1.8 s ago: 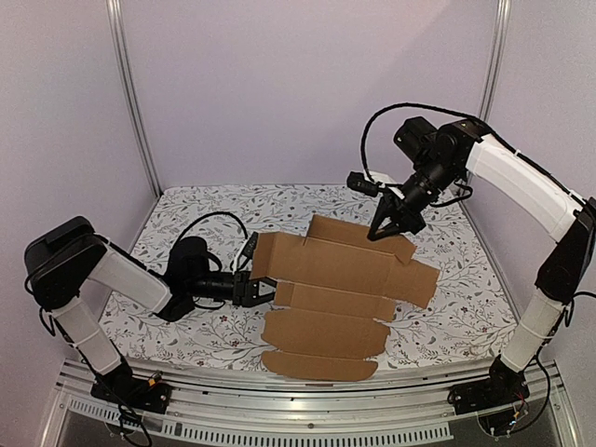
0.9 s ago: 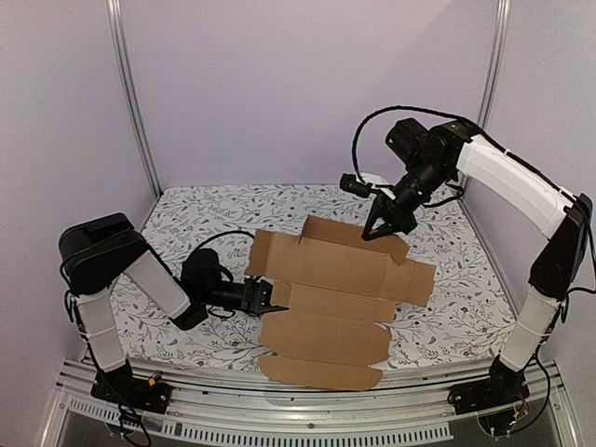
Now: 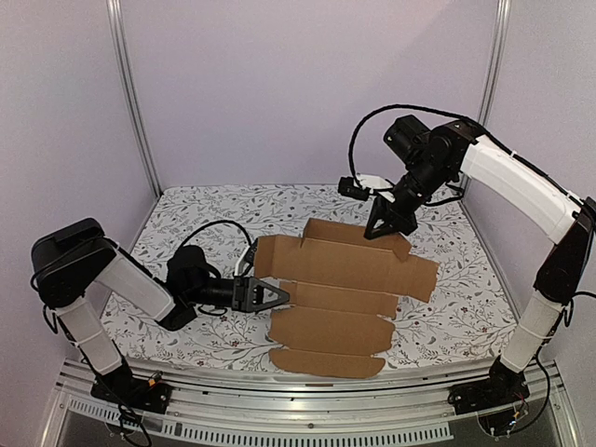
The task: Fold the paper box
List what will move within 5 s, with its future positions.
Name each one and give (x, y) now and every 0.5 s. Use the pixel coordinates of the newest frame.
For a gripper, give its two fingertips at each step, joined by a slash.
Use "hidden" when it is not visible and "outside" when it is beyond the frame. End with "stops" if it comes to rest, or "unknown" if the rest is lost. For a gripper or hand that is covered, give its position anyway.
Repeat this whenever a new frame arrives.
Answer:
robot's left gripper: (291, 300)/(289, 299) (253, 289)/(257, 293) (269, 296)/(274, 298) (284, 298)/(284, 299) (300, 304)/(299, 304) (304, 310)/(305, 308) (317, 312)/(317, 312) (287, 321)/(288, 320) (284, 305)/(286, 304) (294, 312)/(294, 311) (291, 315)/(291, 314)

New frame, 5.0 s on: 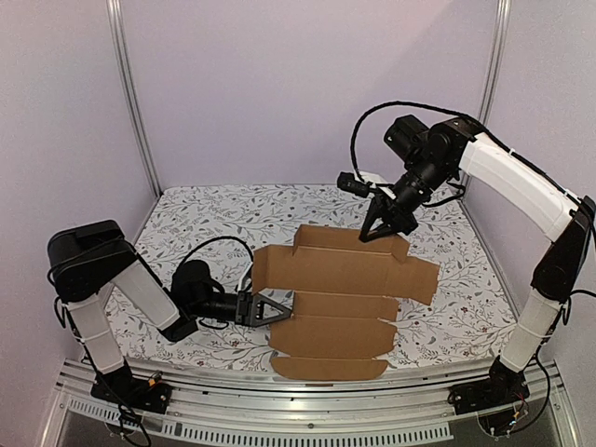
brown cardboard box: (340, 295) (344, 294) (345, 296) (347, 304) (349, 312) (350, 318) (347, 315) (338, 284) (330, 283) (323, 279) (317, 278)
robot's left gripper: (291, 315)/(291, 315) (303, 309)/(302, 309) (305, 309)/(305, 309) (302, 308)/(303, 306) (257, 288)/(264, 290) (257, 282)/(269, 285) (268, 278)/(279, 280) (267, 263)/(279, 264) (235, 248)/(248, 248) (227, 263)/(240, 262) (219, 271)/(233, 269)
robot's right gripper: (362, 239)/(362, 239) (363, 238)/(363, 238) (363, 238)/(363, 238) (363, 240)/(363, 239) (366, 242)/(366, 241) (353, 261)/(353, 260) (348, 261)/(348, 260) (335, 231)/(335, 230) (329, 230)/(329, 229) (318, 243)/(318, 242) (318, 244)/(318, 243)

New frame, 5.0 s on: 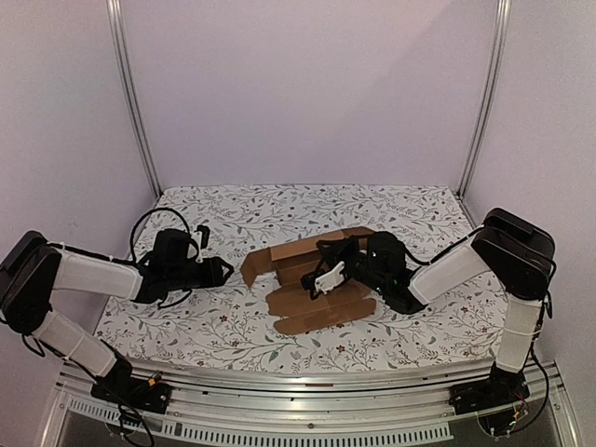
brown cardboard box: (317, 278) (316, 284) (320, 285) (320, 284) (319, 283) (319, 279) (315, 278) (319, 278) (323, 278) (327, 283) (328, 291)
robot's left gripper: (219, 271)/(233, 269) (244, 272)/(253, 272) (263, 270)/(271, 273) (271, 280)/(280, 286) (270, 270)/(279, 275) (273, 264)/(280, 269) (274, 256)/(279, 258) (278, 251)/(280, 251) (288, 239)/(289, 240) (296, 249)/(297, 250) (304, 254)/(306, 256)
robot's right gripper: (318, 244)/(318, 243) (318, 253)/(318, 252) (318, 253)/(318, 253) (319, 253)/(319, 252) (318, 253)/(318, 252) (320, 249)/(319, 249) (318, 247)/(318, 246) (320, 248)/(320, 247) (323, 255)/(320, 236) (338, 268)/(335, 238) (361, 255)/(369, 242)

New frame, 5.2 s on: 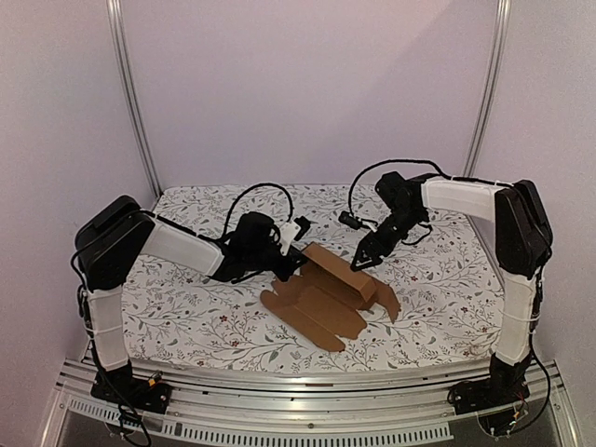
brown cardboard box: (329, 294) (324, 296) (320, 295) (320, 296) (327, 298) (326, 297) (324, 295) (325, 297) (325, 310) (319, 319) (318, 320)
robot's left gripper: (303, 257)/(307, 260) (303, 265)/(305, 267) (301, 262)/(302, 263) (303, 259)/(306, 261) (305, 255)/(310, 260) (313, 258)/(315, 260) (317, 258)/(319, 260) (312, 260)/(313, 260) (302, 272)/(304, 273) (292, 282)/(299, 286) (300, 283)/(308, 289)
robot's right gripper: (353, 269)/(360, 260) (340, 268)/(346, 265) (332, 264)/(335, 273) (332, 256)/(335, 271) (343, 242)/(348, 253) (343, 256)/(348, 266) (337, 260)/(341, 272) (336, 259)/(338, 273) (337, 256)/(338, 272) (336, 267)/(336, 281) (337, 269)/(335, 279)

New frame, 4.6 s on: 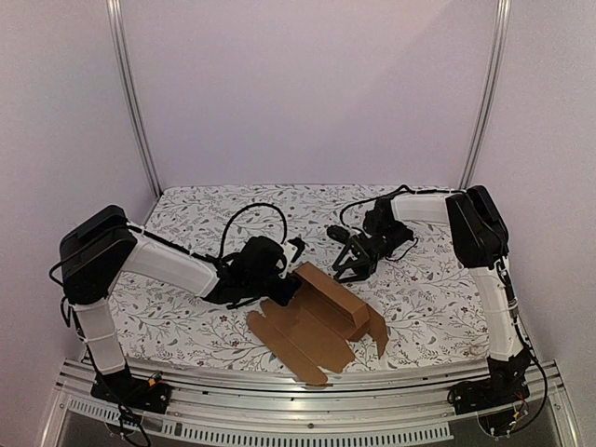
brown cardboard box: (318, 320) (318, 320) (318, 320) (311, 322) (300, 324) (290, 326) (280, 322) (277, 320) (272, 322) (266, 323) (267, 323)
robot's left gripper: (293, 280)/(300, 285) (303, 283)/(311, 289) (306, 274)/(311, 278) (309, 275)/(310, 276) (305, 273)/(306, 274) (275, 283)/(279, 285) (249, 277)/(262, 280) (229, 261)/(245, 268) (255, 251)/(277, 256) (233, 271)/(259, 271) (209, 245)/(241, 253)
robot's right gripper: (336, 268)/(336, 281) (337, 269)/(334, 277) (337, 269)/(334, 277) (333, 274)/(330, 283) (335, 271)/(331, 278) (376, 237)/(378, 246) (386, 262)/(394, 266) (370, 310)/(376, 298) (346, 347)/(349, 329) (312, 321)/(321, 301) (329, 299)/(340, 281)

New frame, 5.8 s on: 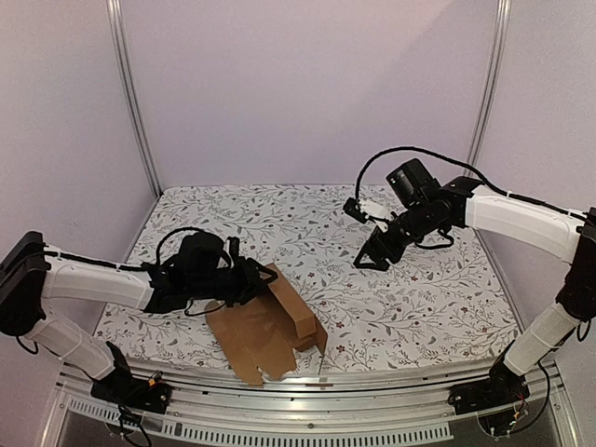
brown cardboard box: (268, 322) (268, 314) (273, 277) (285, 275) (291, 275) (292, 276) (292, 275) (294, 271) (293, 270) (287, 271) (280, 272)
robot's left gripper: (268, 286)/(277, 277) (285, 276)/(285, 276) (263, 235)/(263, 235) (279, 255)/(276, 235) (259, 223)/(293, 208) (284, 240)/(289, 259) (299, 245)/(299, 258) (306, 243)/(306, 243) (309, 235)/(309, 235) (248, 183)/(273, 200) (248, 211)/(269, 211)
robot's right gripper: (356, 265)/(368, 246) (358, 269)/(370, 250) (353, 270)/(365, 251) (358, 263)/(371, 247) (365, 251)/(384, 233) (377, 241)/(394, 233) (375, 248)/(390, 243) (372, 252)/(387, 248) (368, 257)/(383, 252) (349, 268)/(362, 260) (341, 277)/(350, 265)

